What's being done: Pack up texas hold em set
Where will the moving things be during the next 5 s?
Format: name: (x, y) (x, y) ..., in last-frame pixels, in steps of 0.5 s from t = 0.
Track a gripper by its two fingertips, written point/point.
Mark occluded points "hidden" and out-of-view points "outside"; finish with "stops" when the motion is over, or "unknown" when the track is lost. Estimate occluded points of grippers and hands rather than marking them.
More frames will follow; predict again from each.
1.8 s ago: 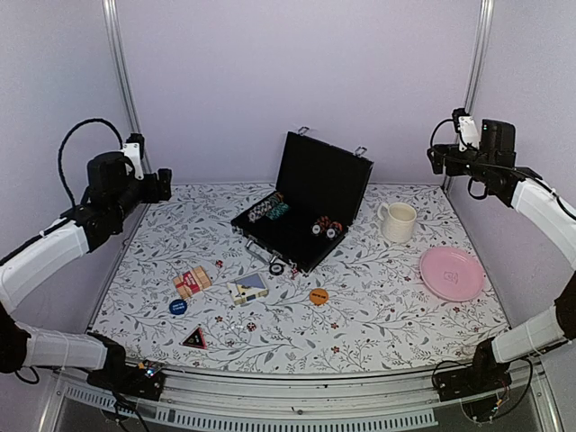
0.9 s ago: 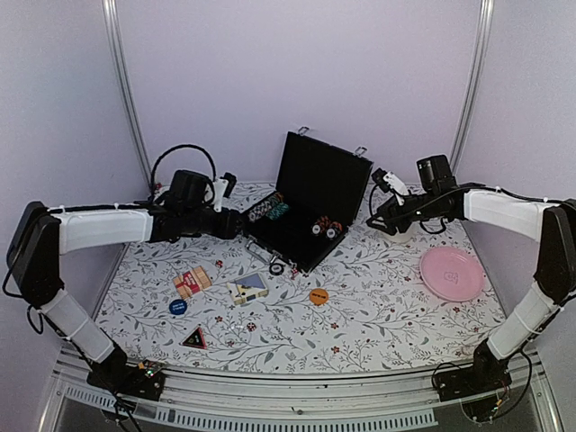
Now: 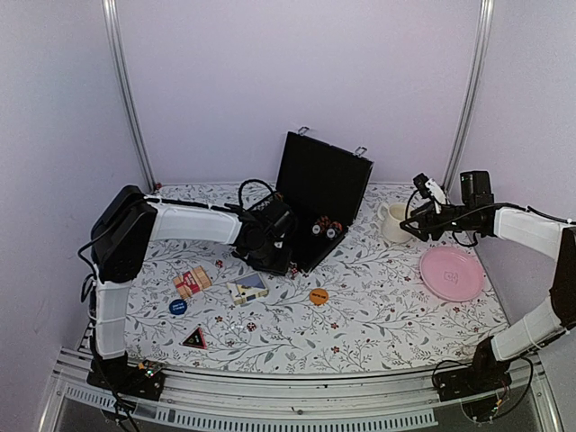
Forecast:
red die: (294, 271) (294, 271) (294, 271) (294, 271) hidden (294, 271) (295, 271) (299, 273) hidden hidden (320, 283)
robot's left gripper: (272, 268)/(287, 271) (270, 266)/(285, 269) (269, 268)/(283, 272) (278, 287)/(289, 293) (288, 295)/(308, 310) (273, 260)/(273, 260) (281, 268)/(281, 268) (295, 271)/(295, 271) (315, 289)/(315, 289) (322, 288)/(322, 289) (268, 225)/(289, 233)
robot's right gripper: (401, 225)/(411, 215) (400, 228)/(409, 218) (398, 233)/(407, 224) (397, 235)/(405, 226) (396, 236)/(405, 227) (396, 237)/(404, 228) (396, 237)/(404, 228) (396, 238)/(404, 229) (395, 241)/(403, 233) stops

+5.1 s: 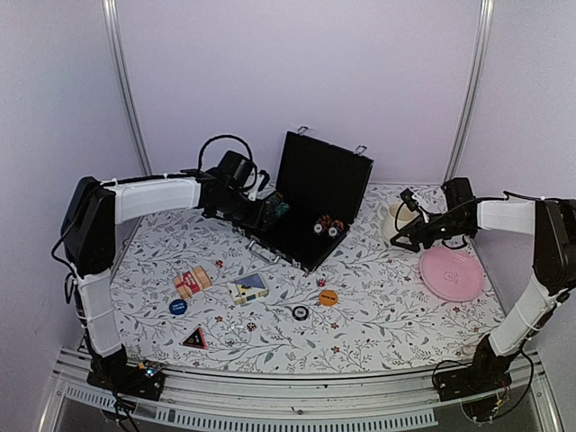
black poker case: (306, 202) (306, 202) (306, 202) (305, 202) (296, 205) (290, 208) stops
robot's left gripper: (251, 217)/(275, 223) (232, 212)/(251, 211) (238, 220)/(255, 219) (238, 227)/(254, 226) (232, 237)/(249, 236) (229, 250)/(246, 250) (233, 260)/(252, 261) (223, 248)/(248, 253) (228, 264)/(250, 278) (226, 279)/(248, 290) (244, 279)/(262, 290)
robot's right gripper: (391, 242)/(399, 233) (360, 237)/(372, 231) (343, 246)/(355, 243) (335, 244)/(345, 242) (330, 241)/(340, 239) (326, 241)/(336, 237) (327, 240)/(337, 237) (345, 223)/(356, 218) (368, 237)/(374, 224) (348, 241)/(352, 221) (342, 253)/(346, 234)

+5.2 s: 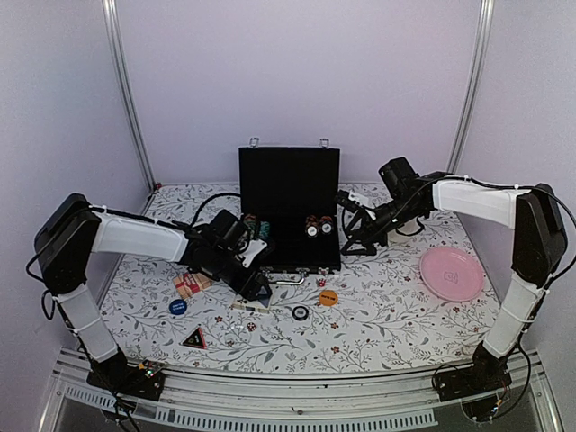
blue and white card deck: (252, 298) (256, 301) (257, 301) (262, 303) (268, 305) (270, 304) (273, 302) (269, 275) (273, 238) (285, 228) (286, 229)
robot's left gripper: (254, 283)/(271, 295) (235, 261)/(257, 269) (227, 291)/(248, 295) (247, 300)/(265, 303) (211, 265)/(233, 262) (174, 254)/(198, 248) (170, 256)/(194, 251) (171, 255)/(195, 252) stops
robot's right gripper: (342, 253)/(346, 234) (340, 258)/(345, 237) (307, 277)/(309, 252) (300, 288)/(303, 264) (278, 305)/(281, 277) (270, 318)/(276, 289) (270, 317)/(276, 292) (269, 291)/(271, 267) (280, 238)/(282, 215) (291, 238)/(293, 216) (292, 235)/(294, 213)

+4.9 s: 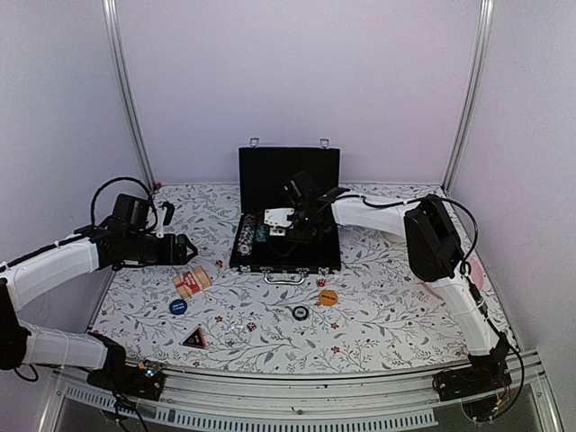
robot's left gripper: (174, 253)/(197, 252) (176, 252)/(198, 250) (177, 252)/(199, 251) (197, 234)/(216, 233) (260, 212)/(260, 212) (295, 212)/(295, 212) (296, 219)/(296, 219) (295, 220)/(295, 220) (296, 214)/(296, 214) (296, 217)/(296, 217) (293, 213)/(293, 213)
robot's right gripper: (291, 235)/(293, 213) (293, 235)/(295, 211) (294, 239)/(296, 212) (319, 219)/(329, 192) (387, 234)/(402, 214) (389, 230)/(405, 211) (388, 235)/(402, 216) (387, 238)/(401, 220) (386, 240)/(400, 221) (385, 245)/(399, 226) (384, 248)/(398, 229)

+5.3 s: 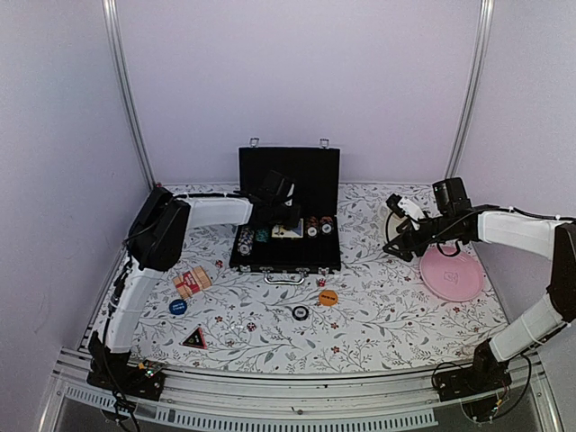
red and tan card deck: (192, 283) (192, 283) (192, 283) (192, 283) (192, 283) (192, 283) (191, 283) (184, 282) (181, 280) stops
robot's left gripper: (293, 218)/(293, 218) (291, 226)/(291, 226) (259, 211)/(279, 217) (175, 263)/(201, 263) (172, 291)/(197, 290) (195, 291)/(201, 291) (210, 287)/(210, 287) (206, 272)/(206, 272) (185, 260)/(205, 265) (166, 266)/(196, 271) (168, 276)/(194, 281)
robot's right gripper: (384, 249)/(398, 230) (381, 252)/(394, 233) (381, 253)/(394, 233) (380, 257)/(392, 236) (379, 259)/(390, 238) (379, 260)/(390, 239) (378, 260)/(389, 239) (378, 262)/(389, 240) stops

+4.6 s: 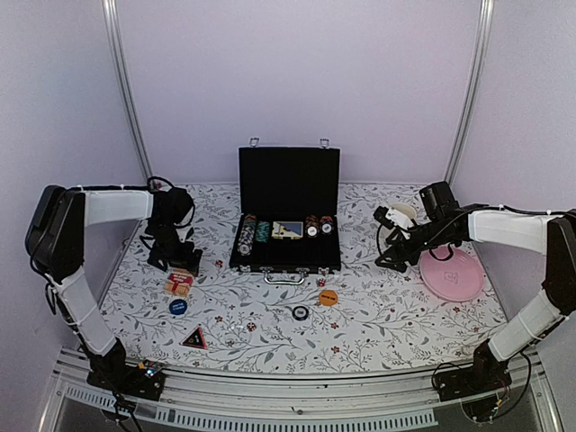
red and tan card deck: (180, 280) (179, 280) (201, 268) (251, 244) (279, 245) (283, 247) (284, 249) stops
robot's left gripper: (166, 270)/(196, 275) (169, 278)/(193, 283) (179, 266)/(200, 272) (243, 233)/(257, 252) (278, 227)/(283, 249) (280, 233)/(282, 254) (282, 238)/(282, 260) (286, 237)/(286, 262) (283, 234)/(283, 261) (289, 209)/(296, 219) (286, 229)/(286, 229)
robot's right gripper: (377, 263)/(387, 242) (377, 266)/(387, 245) (376, 267)/(387, 246) (374, 270)/(384, 248) (374, 270)/(384, 249) (375, 270)/(385, 249) (375, 271)/(385, 249) (375, 273)/(385, 251) (375, 275)/(385, 253) stops

